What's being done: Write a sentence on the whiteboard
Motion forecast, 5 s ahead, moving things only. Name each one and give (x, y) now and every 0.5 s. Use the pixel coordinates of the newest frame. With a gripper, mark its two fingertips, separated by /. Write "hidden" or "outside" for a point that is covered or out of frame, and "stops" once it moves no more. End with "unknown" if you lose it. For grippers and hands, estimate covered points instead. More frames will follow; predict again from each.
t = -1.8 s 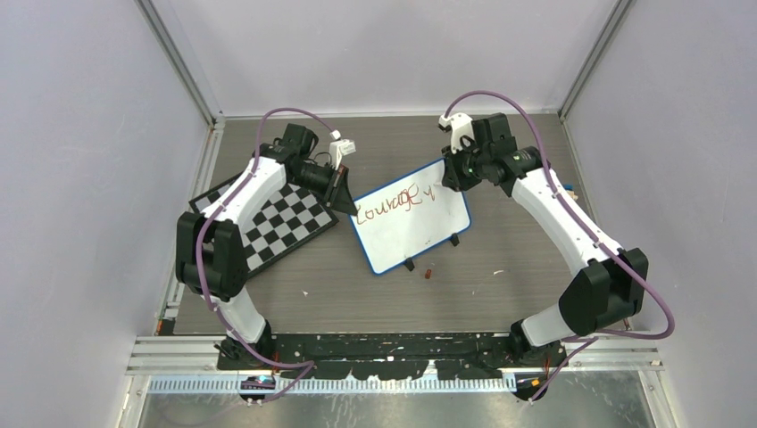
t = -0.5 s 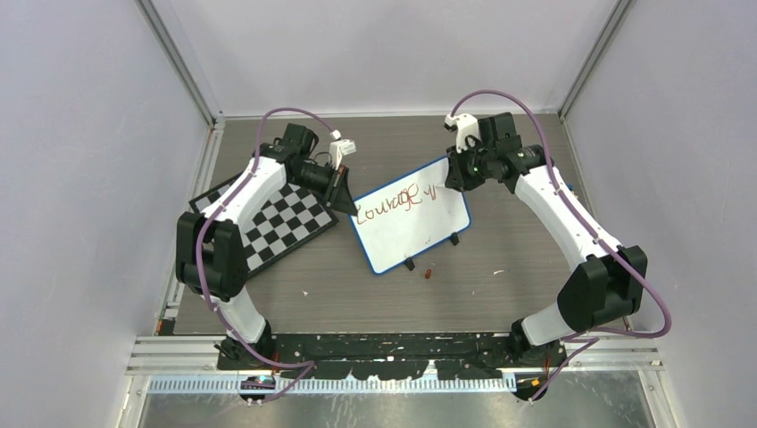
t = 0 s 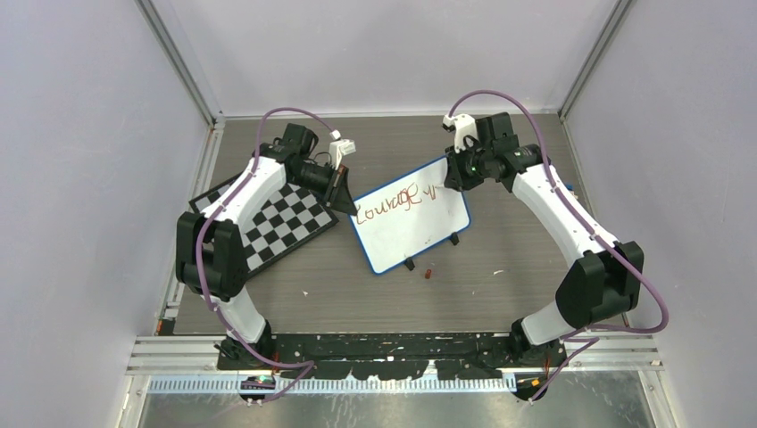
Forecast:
white marker with red ink: (452, 186) (458, 182) (457, 188) (456, 182) (454, 180) (455, 181) (469, 182) (476, 187) (472, 204) stops
robot's left gripper: (356, 211)/(357, 212) (356, 211)/(357, 212) (356, 211)/(357, 212) (357, 212)/(357, 212) (357, 212)/(357, 212) (353, 204)/(353, 205) (353, 181)/(363, 192) (420, 165)/(429, 178) (426, 197)/(426, 198) stops
robot's right gripper: (447, 184)/(450, 182) (452, 181)/(455, 179) (451, 189)/(454, 187) (450, 177)/(453, 175) (450, 179)/(453, 178) (445, 180)/(448, 179) (465, 185)/(468, 184) (473, 186)/(476, 185) (470, 206)/(472, 205) (469, 199)/(472, 198) (466, 199)/(469, 198)

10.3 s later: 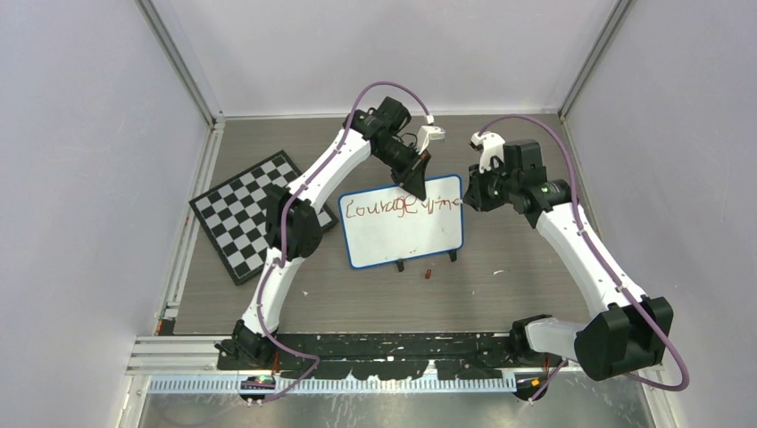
white marker with red ink: (468, 200) (473, 199) (458, 206) (431, 219) (418, 227) (412, 229) (407, 227) (409, 222) (414, 225) (415, 229) (410, 232)
robot's left gripper: (426, 198)/(426, 199) (426, 198)/(426, 199) (417, 186)/(426, 201) (331, 181)/(346, 190) (335, 200)/(347, 205) (349, 206)/(352, 207) (349, 213)/(351, 214) (350, 215)/(351, 216) stops
robot's right gripper: (466, 199)/(470, 198) (471, 208)/(474, 206) (456, 194)/(459, 192) (426, 218)/(429, 215) (410, 228)/(413, 225) (403, 226)/(405, 224) (402, 226)/(404, 223) (405, 221)/(408, 218) (411, 224)/(414, 221) (412, 227)/(414, 224) (404, 233)/(406, 230)

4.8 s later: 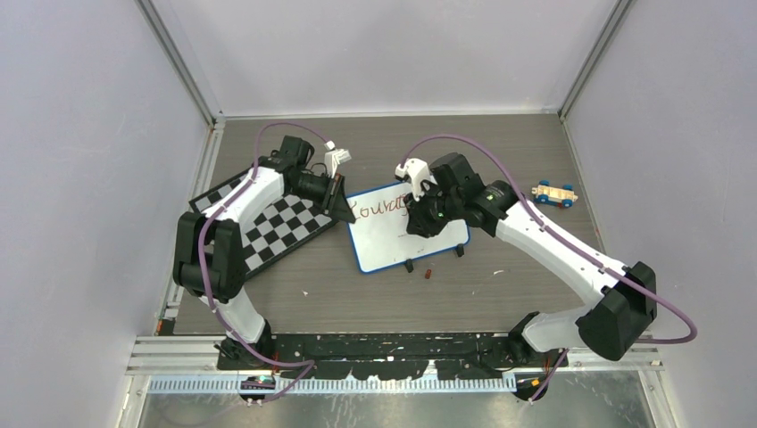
white marker with red ink: (414, 231) (406, 233) (425, 218) (412, 228) (393, 233) (388, 235) stops
robot's right gripper: (409, 230)/(411, 228) (401, 232)/(403, 230) (437, 206)/(440, 204) (405, 230)/(407, 227) (387, 234)/(389, 231) (383, 234)/(385, 231) (380, 236)/(382, 233) (379, 232)/(382, 229) (375, 235)/(377, 231) (377, 241)/(379, 238) (380, 234)/(382, 231)

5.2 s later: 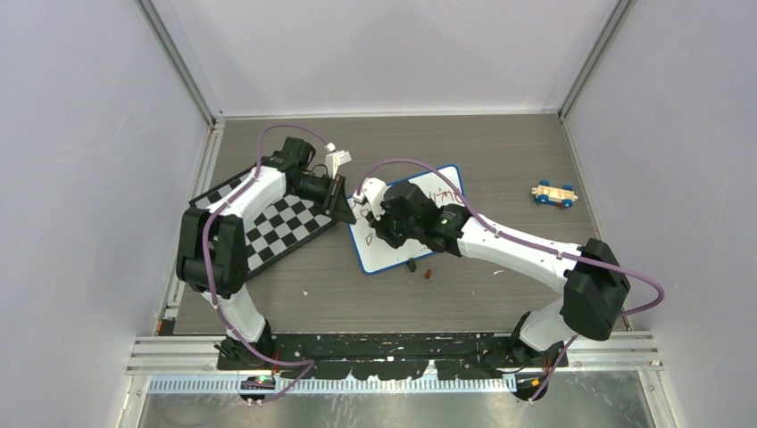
white marker with red ink: (383, 234) (385, 238) (387, 234) (389, 230) (393, 237) (395, 234) (396, 237) (399, 238) (401, 235) (404, 235) (407, 228)
robot's right gripper: (380, 232)/(382, 229) (381, 235)/(383, 232) (387, 236)/(389, 233) (385, 224)/(387, 221) (392, 239)/(394, 236) (393, 234)/(395, 230) (394, 233)/(397, 230) (398, 238)/(400, 234) (399, 234)/(401, 231) (404, 233)/(406, 230) (404, 229)/(406, 226)

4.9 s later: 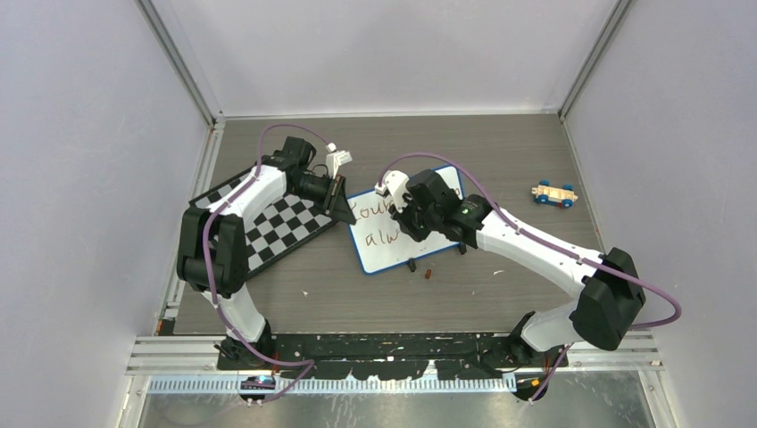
robot's right gripper: (403, 228)/(406, 225) (406, 227)/(409, 224) (404, 228)/(406, 225) (404, 235)/(406, 232) (406, 232)/(409, 229) (407, 229)/(409, 226) (410, 229)/(413, 226) (411, 225)/(413, 222) (416, 224)/(419, 221) (417, 222)/(419, 219) (414, 244)/(416, 241)

